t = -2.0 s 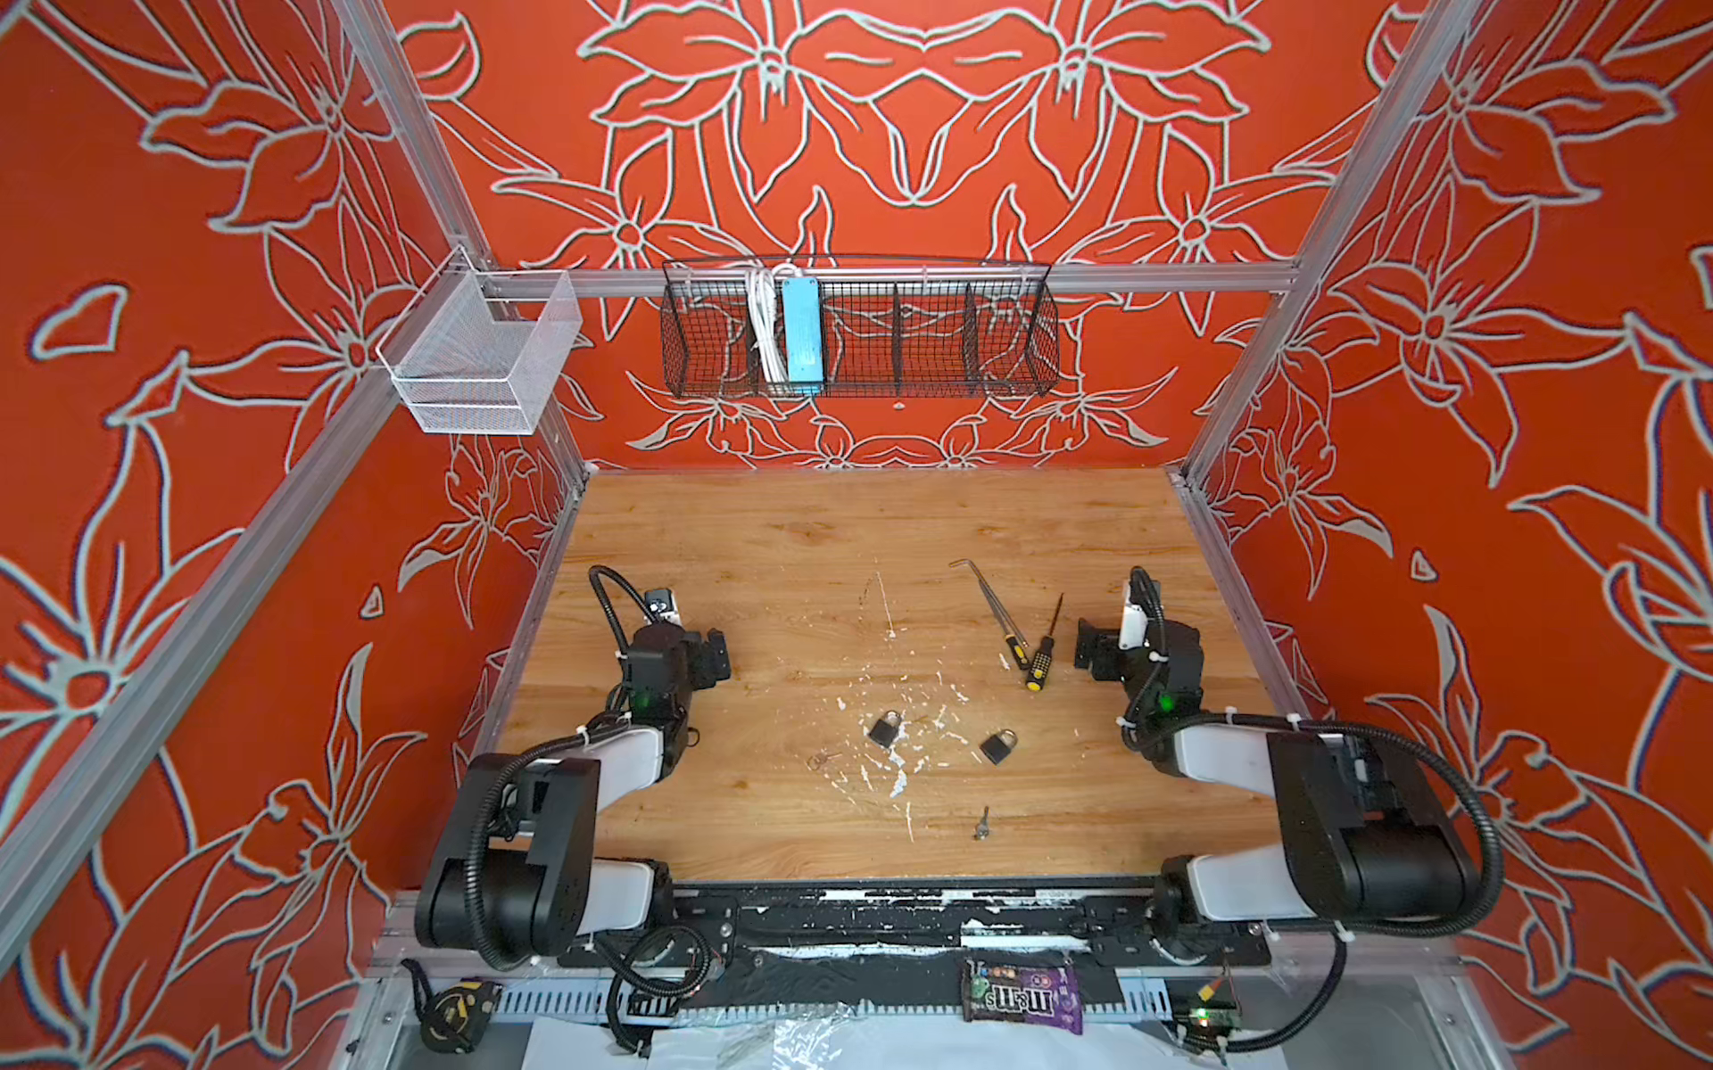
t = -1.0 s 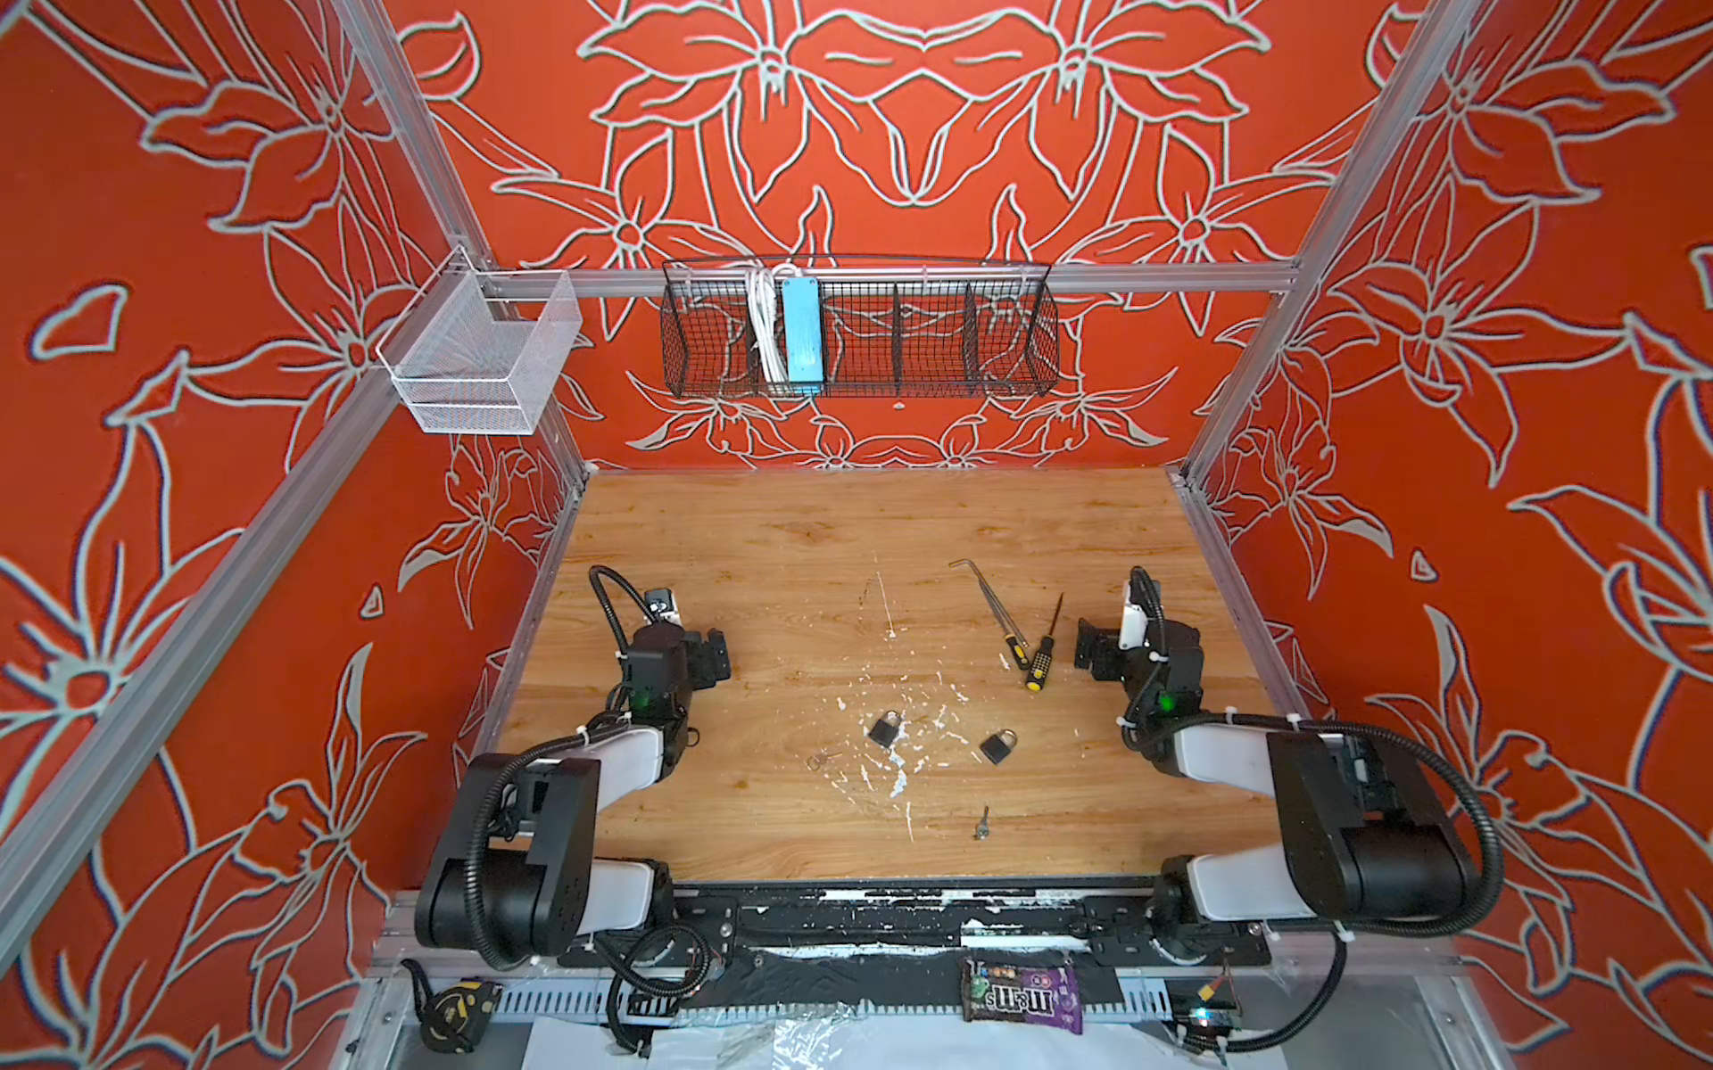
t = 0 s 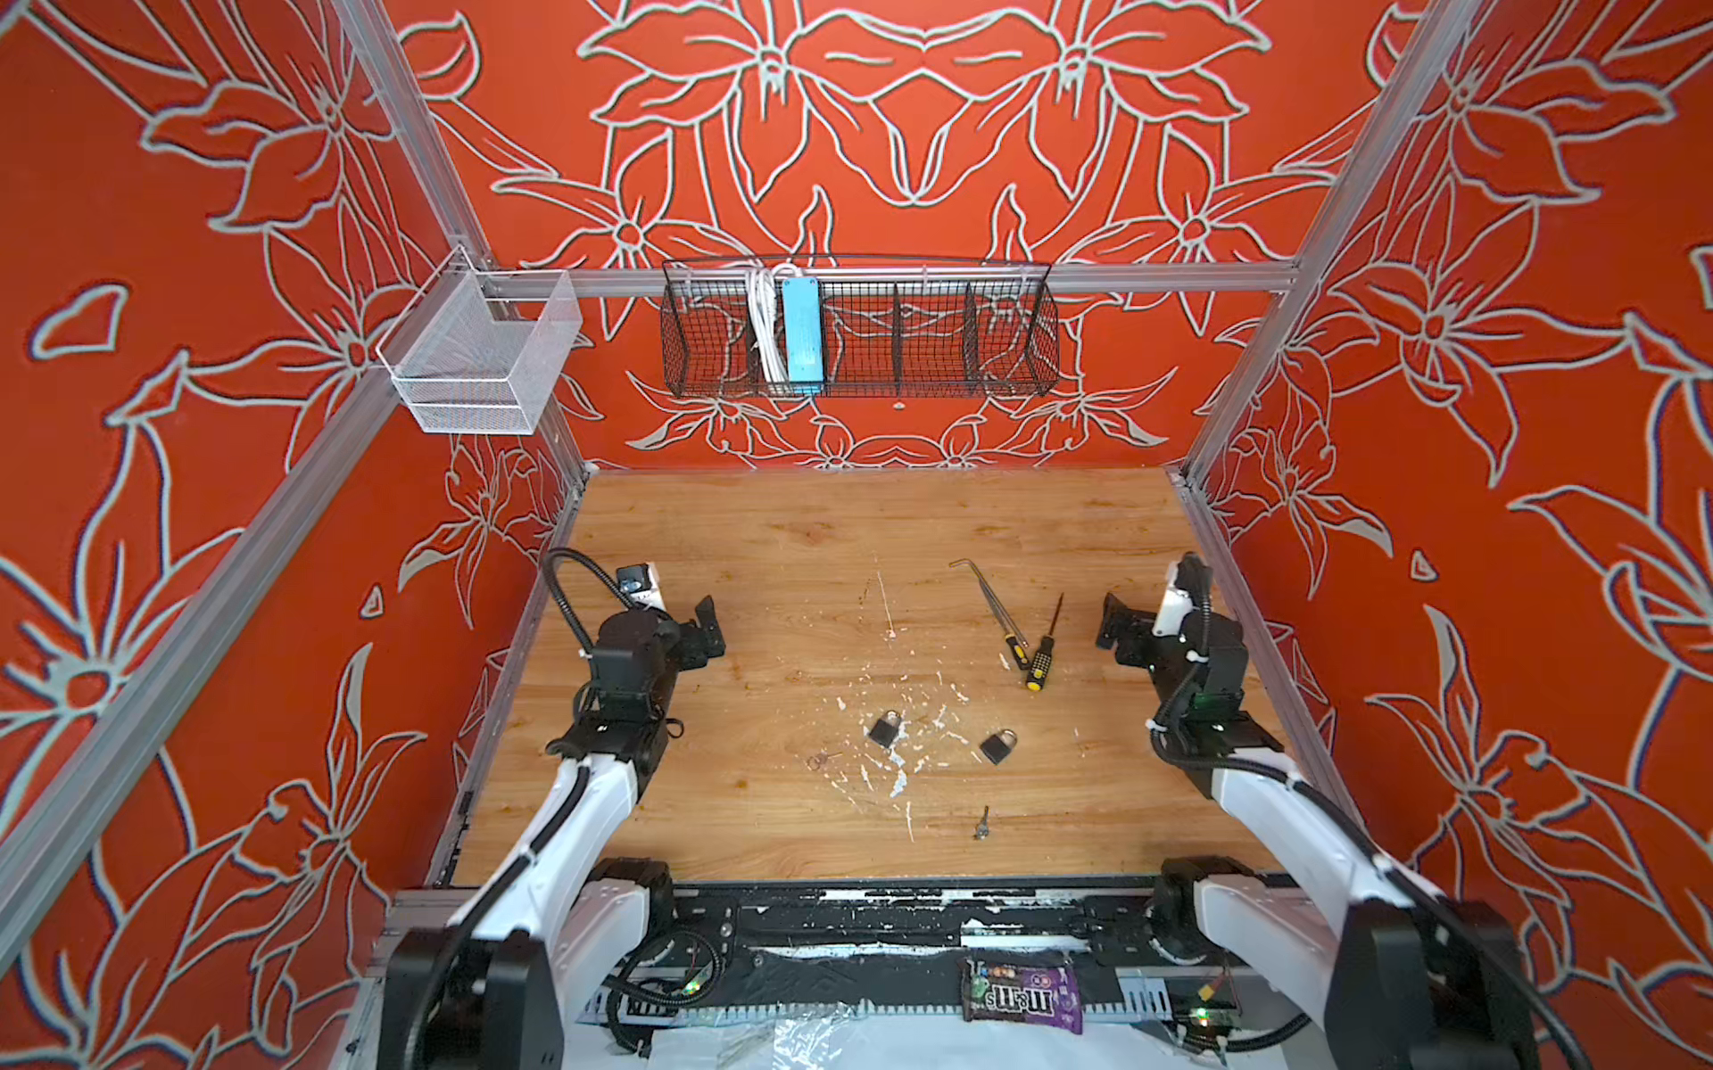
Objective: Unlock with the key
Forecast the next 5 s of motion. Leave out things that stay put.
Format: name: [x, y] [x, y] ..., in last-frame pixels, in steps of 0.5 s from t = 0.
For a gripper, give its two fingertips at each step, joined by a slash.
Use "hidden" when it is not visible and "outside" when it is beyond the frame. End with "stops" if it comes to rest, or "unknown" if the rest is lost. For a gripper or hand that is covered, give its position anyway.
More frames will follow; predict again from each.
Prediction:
robot's left gripper: [643, 612]/[709, 600] [640, 633]/[697, 604] [715, 674]/[767, 645] [787, 739]/[842, 724] [803, 763]/[861, 748] [796, 776]/[856, 761] [788, 781]/[849, 765] [777, 784]/[839, 765] [776, 766]/[839, 752] [777, 753]/[839, 743] [780, 748]/[841, 740]
robot's right gripper: [1109, 597]/[1176, 607] [1121, 615]/[1177, 645] [1055, 666]/[1112, 688] [995, 768]/[1043, 768] [973, 824]/[1010, 821] [964, 837]/[996, 838] [940, 824]/[969, 822] [926, 812]/[951, 807] [928, 803]/[954, 807] [928, 797]/[949, 802] [934, 793]/[944, 796]

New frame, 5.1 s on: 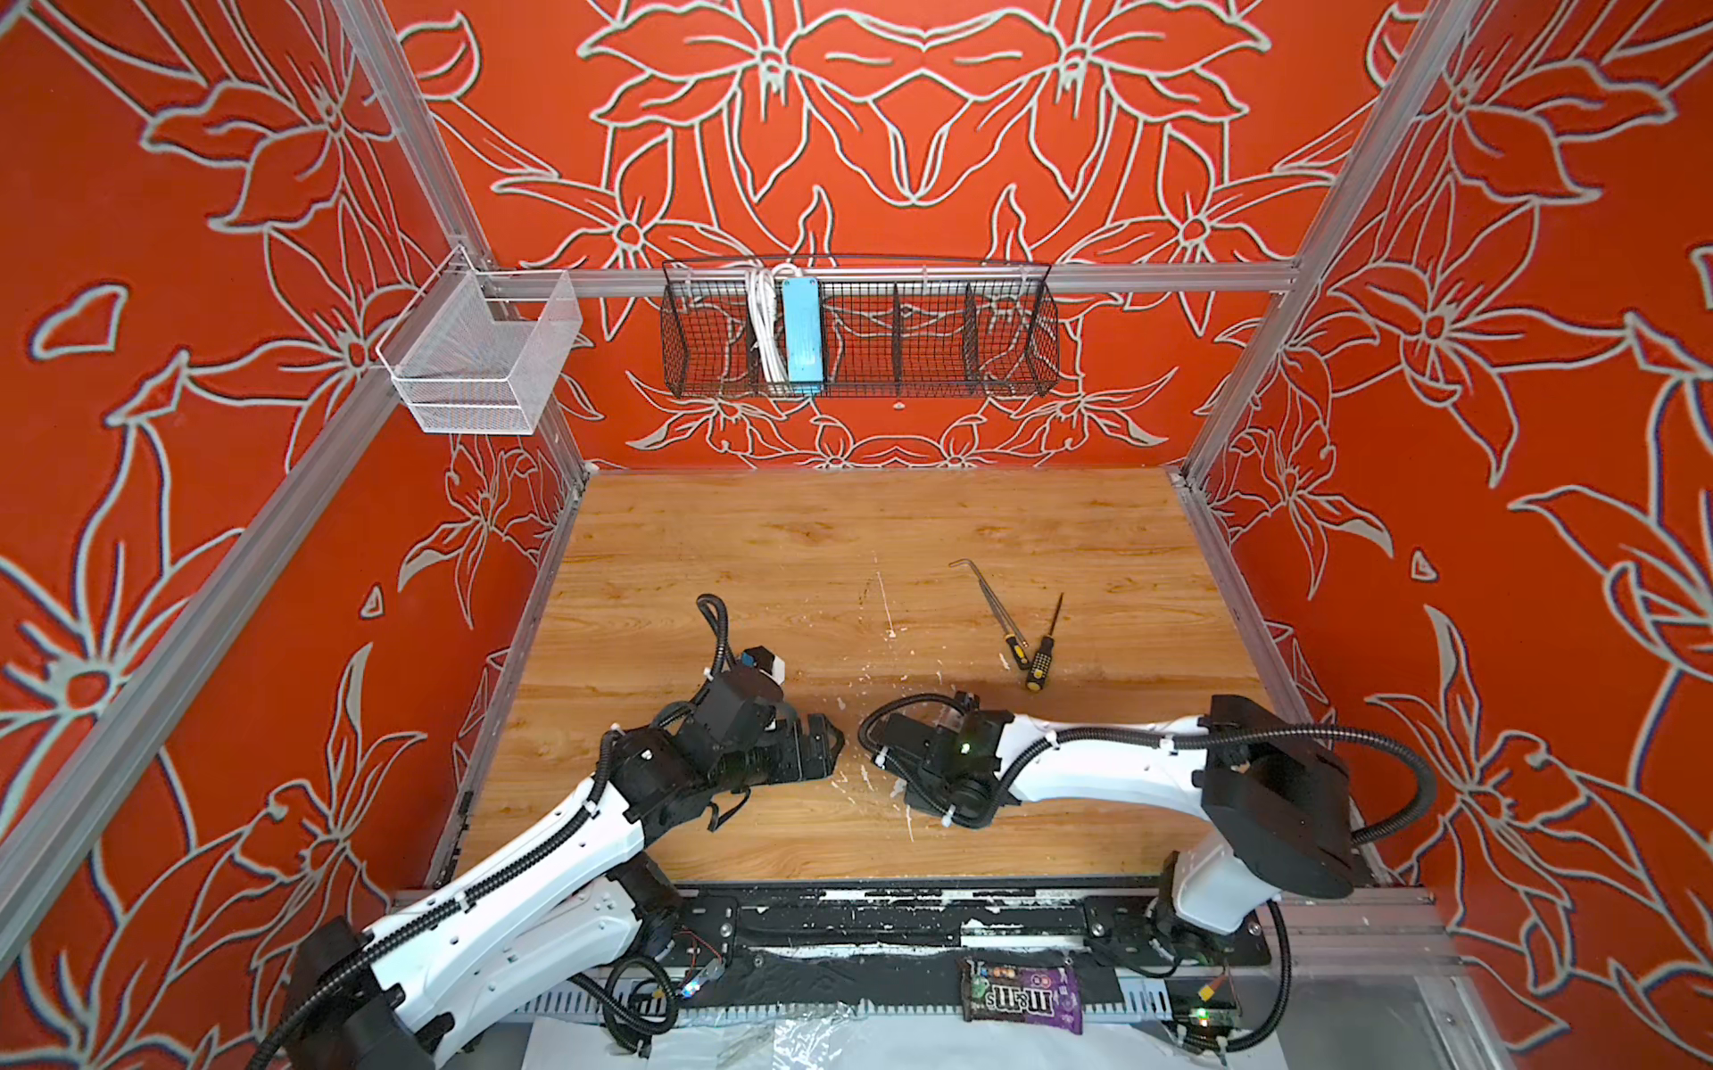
robot's left gripper: [780, 748]/[841, 740] [785, 750]/[845, 742] [792, 745]/[848, 726] [836, 723]/[883, 689] [871, 708]/[903, 681] [895, 688]/[913, 674] [904, 690]/[911, 685] [905, 691]/[909, 689] [903, 693]/[904, 692] [897, 664]/[898, 663] [918, 604]/[919, 603]
robot's right gripper: [935, 794]/[944, 797] [936, 790]/[937, 790] [934, 752]/[934, 751] [925, 740]/[925, 739] [899, 728]/[899, 727] [892, 727]/[892, 727] [892, 720]/[892, 720] [893, 721]/[893, 721] [896, 719]/[896, 719] [896, 725]/[906, 692] [928, 665]/[951, 653]

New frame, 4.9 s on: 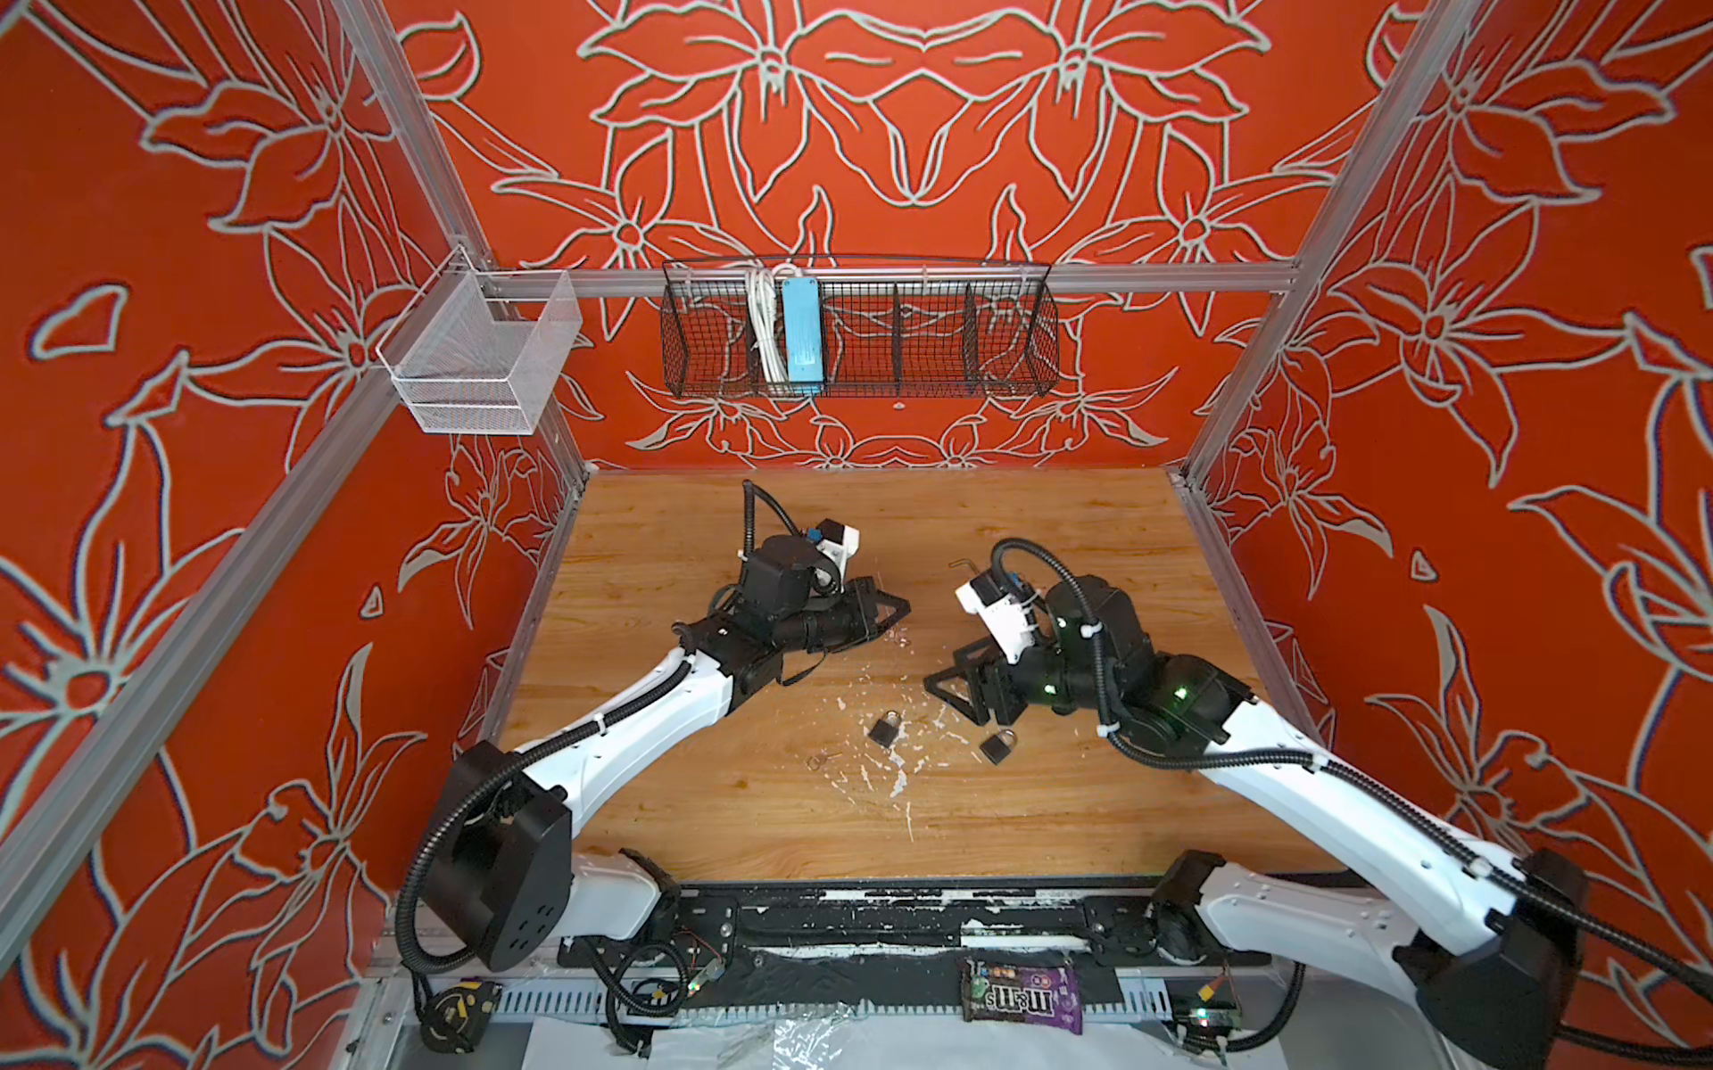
small keys on a ring: [910, 615] [934, 600] [942, 594] [943, 594] [945, 594] [964, 605] [1008, 641] [1034, 685] [1049, 706] stops
robot's left gripper: [909, 610]/[910, 609] [947, 590]/[948, 590] [952, 582]/[953, 581] [957, 576]/[958, 576] [956, 575]/[957, 575] [937, 570]/[961, 570] [901, 619]/[947, 616] [944, 717]/[1001, 729] [973, 724]/[1029, 746] [976, 729]/[1026, 755] [974, 733]/[1015, 757]
robot's right gripper: [926, 683]/[952, 660] [943, 619]/[952, 620] [946, 617]/[949, 618] [942, 612]/[943, 613] [940, 610]/[940, 611] [951, 612]/[951, 612] [1010, 636]/[1011, 637] [1041, 690]/[1042, 692] [1052, 701]/[1053, 701] stops

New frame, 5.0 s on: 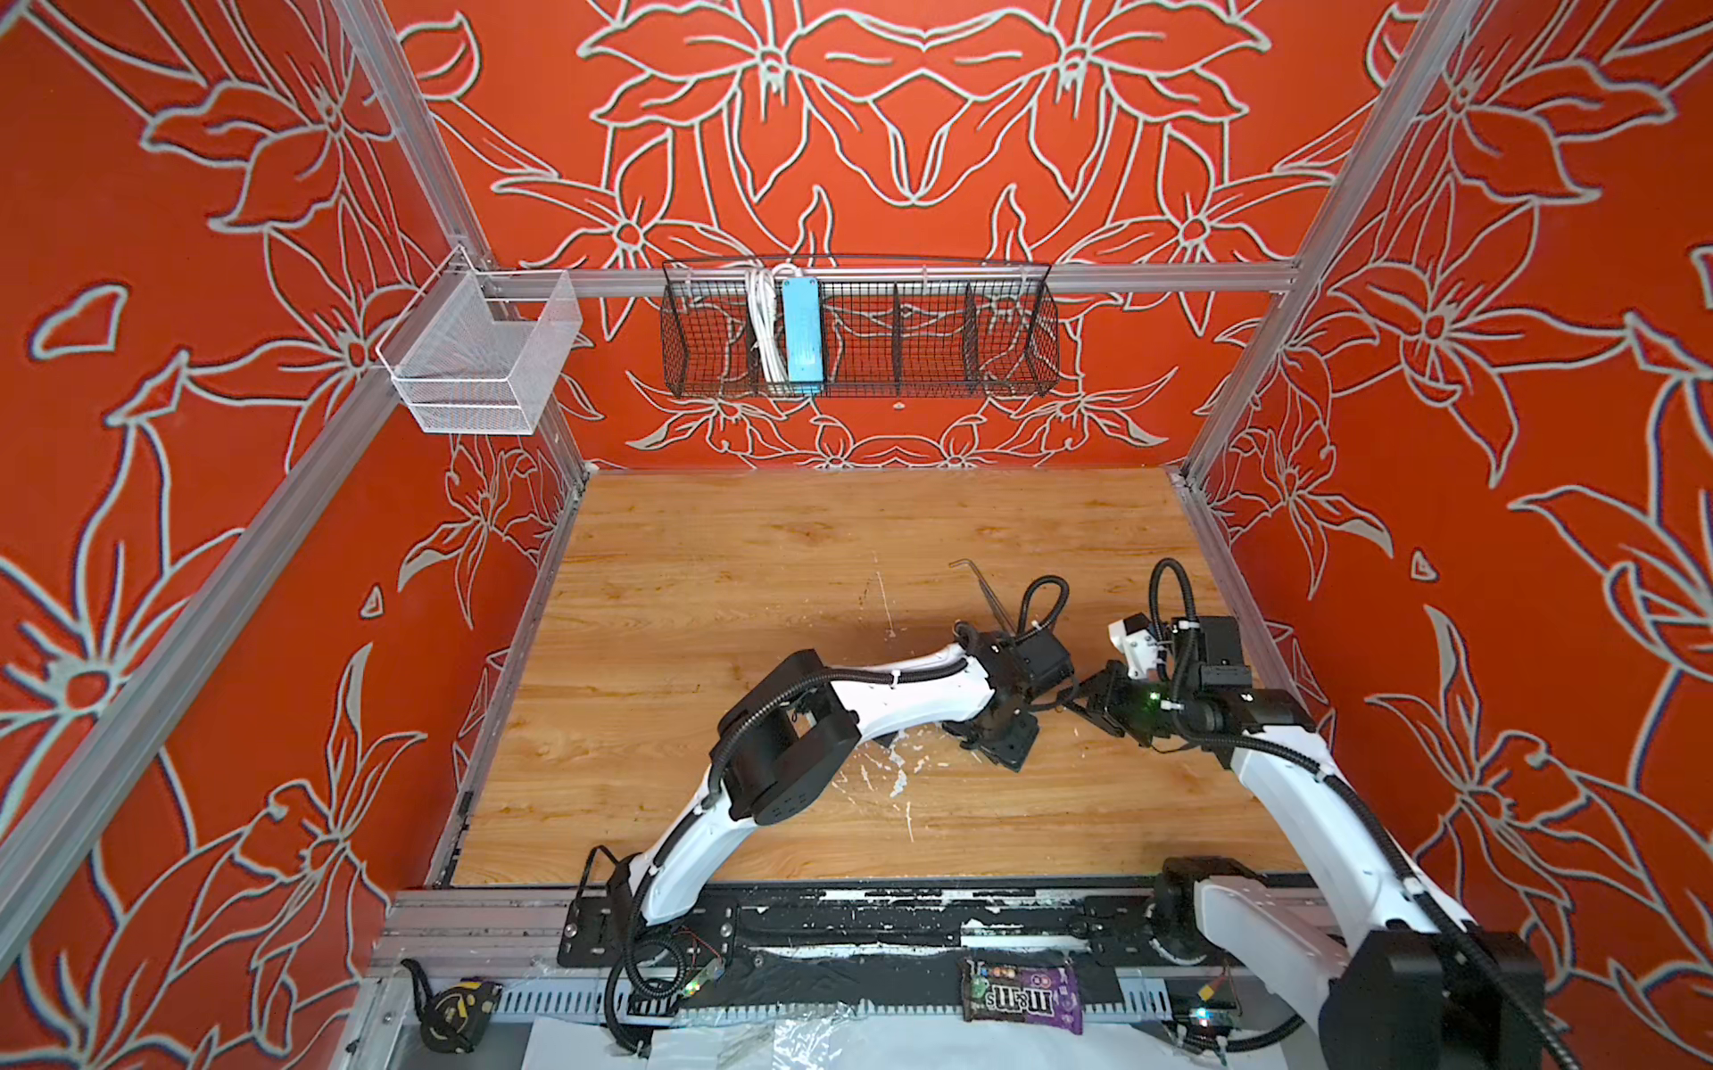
small keys on a ring: [1055, 704] [1052, 704] [1036, 712] [1033, 712] [1032, 714] [1031, 716] [1032, 724] [1009, 737] [980, 739] [958, 732] [937, 725]
robot's left gripper: [974, 733]/[1015, 757] [968, 734]/[1000, 751] [928, 741]/[963, 744] [937, 730]/[973, 732] [933, 731]/[967, 736] [935, 732]/[961, 736] [935, 733]/[956, 735] [931, 697]/[952, 690] [935, 691]/[954, 680] [923, 689]/[940, 675] [919, 688]/[936, 675]
robot's right gripper: [1060, 698]/[1061, 698] [1057, 700]/[1058, 701] [1039, 706]/[1041, 706] [1037, 705]/[1038, 706] [1036, 714]/[1037, 715] [1035, 714]/[1036, 714] [1036, 717]/[1036, 718] [1019, 741]/[1020, 742] [973, 738]/[974, 739] [947, 728]/[948, 728] [939, 722]/[940, 722]

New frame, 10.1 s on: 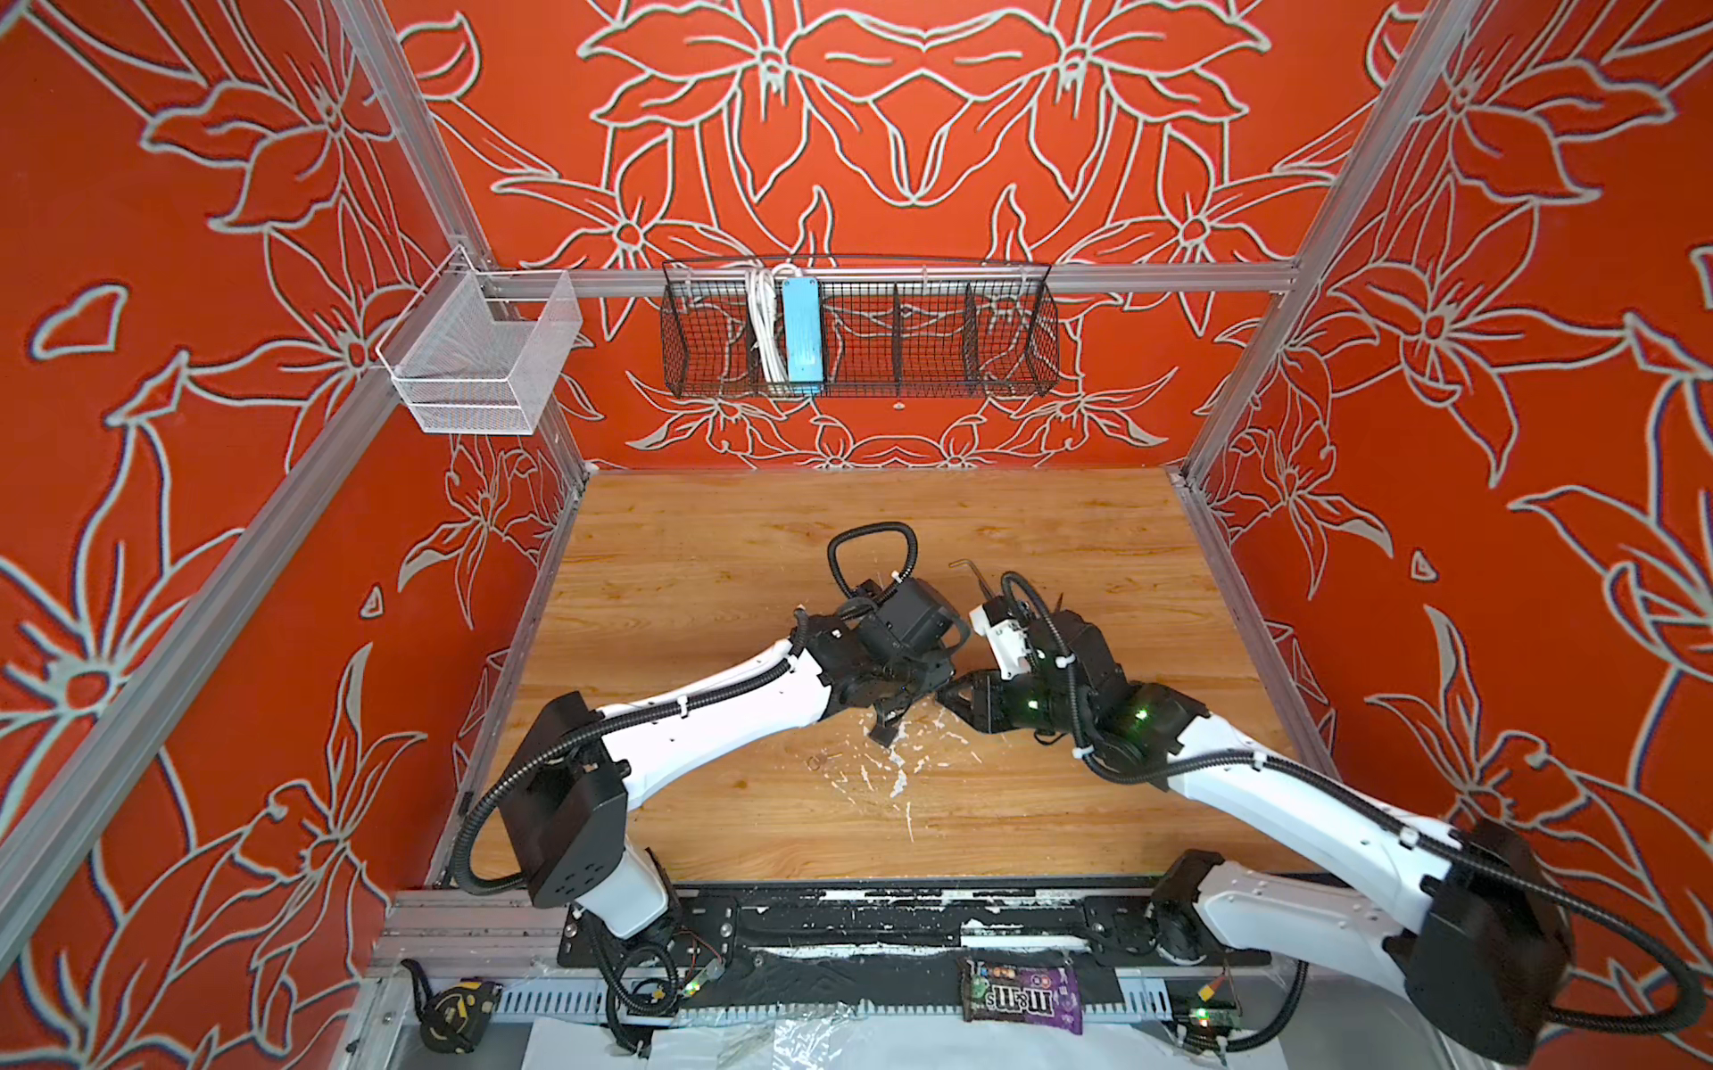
robot's right gripper: [936, 695]/[945, 694] [952, 705]/[962, 705] [946, 693]/[952, 694] [944, 686]/[946, 686] [944, 684]/[944, 684] [947, 680]/[951, 680] [941, 682]/[951, 683] [936, 679]/[944, 680] [934, 674]/[937, 674] [928, 671]/[929, 671] [921, 664]/[921, 664]

